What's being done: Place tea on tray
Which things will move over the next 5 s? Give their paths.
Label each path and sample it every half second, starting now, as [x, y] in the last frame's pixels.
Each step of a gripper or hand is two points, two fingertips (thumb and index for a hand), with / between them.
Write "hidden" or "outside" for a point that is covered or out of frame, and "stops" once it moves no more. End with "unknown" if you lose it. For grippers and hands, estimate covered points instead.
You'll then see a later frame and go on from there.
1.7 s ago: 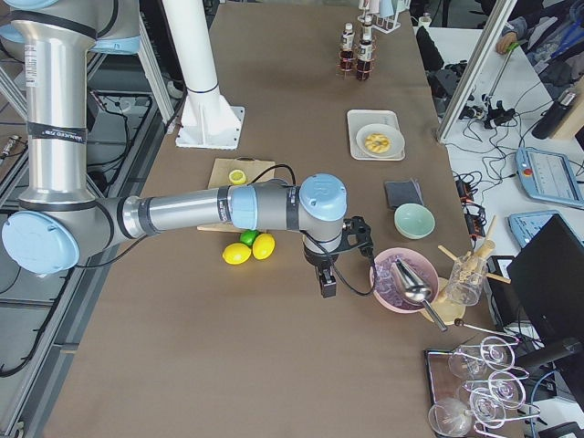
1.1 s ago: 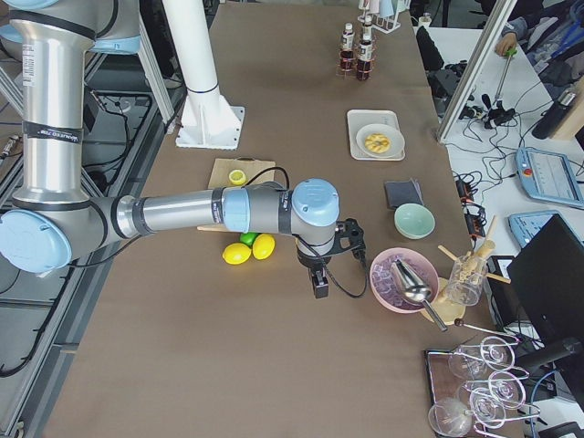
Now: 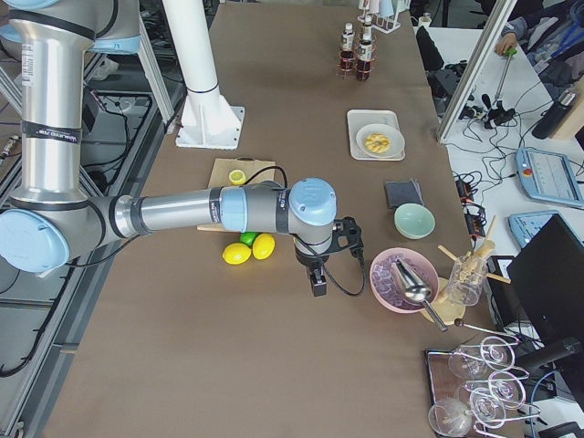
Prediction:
dark tea bottle with white cap: [347, 48] [347, 48] [347, 48] [347, 48] [347, 48] [347, 48] [347, 48] [347, 48] [348, 40] [348, 30] [342, 38]
right gripper: outside outside outside outside [332, 8]/[331, 5] [339, 15]/[338, 12] [347, 23]/[346, 20] [348, 27]/[347, 24] [348, 19]/[348, 16] [349, 9]/[349, 6] [343, 16]/[343, 13]

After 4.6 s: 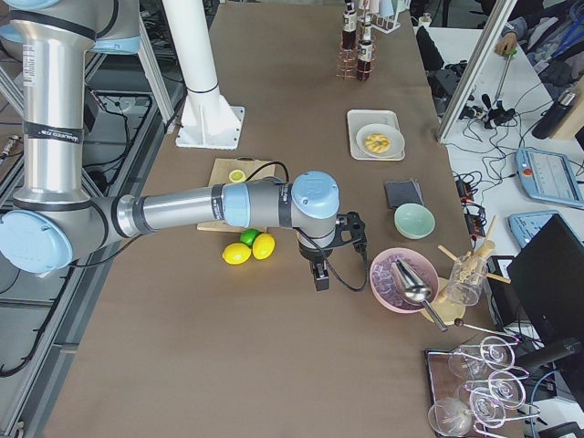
dark tea bottle with white cap: [349, 27] [339, 42] [330, 56] [321, 71] [313, 90] [306, 109] stops
left gripper: [323, 290]/[321, 283] [322, 291]/[320, 284] [321, 292]/[319, 285] [320, 293]/[318, 286] [319, 293]/[318, 286] [318, 294]/[318, 287] [324, 280]/[323, 273] [330, 267]/[328, 259] [334, 249]/[333, 242] [326, 169]/[327, 162] [316, 133]/[317, 127]
right gripper: [349, 6]/[349, 4] [340, 20]/[340, 17] [331, 33]/[331, 30] [322, 47]/[322, 44] [315, 68]/[315, 64] [308, 88]/[308, 84] [309, 85]/[308, 81] [310, 82]/[309, 77] [312, 78]/[311, 72] [324, 48]/[323, 43] [327, 32]/[327, 28]

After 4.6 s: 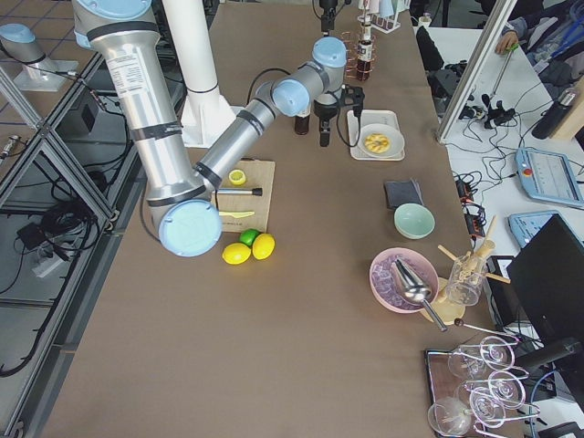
dark tea bottle with white cap: [302, 111] [302, 111] [302, 111] [302, 111] [302, 111] [304, 110] [311, 106] [337, 101] [367, 96] [372, 100] [373, 102]
left gripper: [324, 147]/[325, 141] [313, 128]/[314, 122] [302, 109]/[303, 103] [296, 96]/[298, 90] [299, 94]/[300, 90] [302, 91]/[303, 87] [311, 86]/[312, 83] [338, 81]/[339, 77] [370, 76]/[370, 72] [375, 81]/[375, 77] [377, 81]/[377, 76]
right gripper: [327, 40]/[327, 36] [328, 29]/[328, 25] [329, 19]/[329, 15] [329, 12]/[329, 8] [329, 12]/[329, 8] [329, 12]/[329, 8] [327, 10]/[327, 7] outside outside outside outside
hand on the right: outside outside outside [555, 44]/[550, 51] outside outside outside outside outside [572, 16]/[575, 6] [572, 19]/[576, 9]

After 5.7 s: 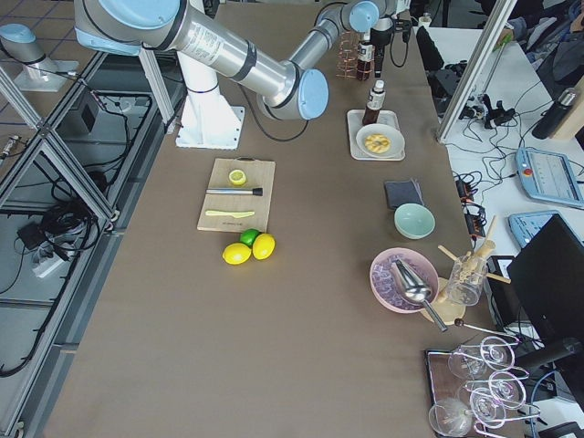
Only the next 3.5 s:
left gripper: [378, 78]/[378, 72] [373, 106]/[373, 100] [366, 164]/[362, 161] [359, 224]/[352, 225] [349, 276]/[338, 278] [350, 295]/[339, 295] [351, 315]/[341, 312] [353, 314]/[343, 311]
hand on the right: [573, 23]/[578, 15] [573, 23]/[578, 15] [567, 22]/[572, 13] [560, 21]/[565, 11] [546, 47]/[537, 49] [539, 52]/[532, 55] [533, 58]/[526, 61] [531, 57]/[523, 59]

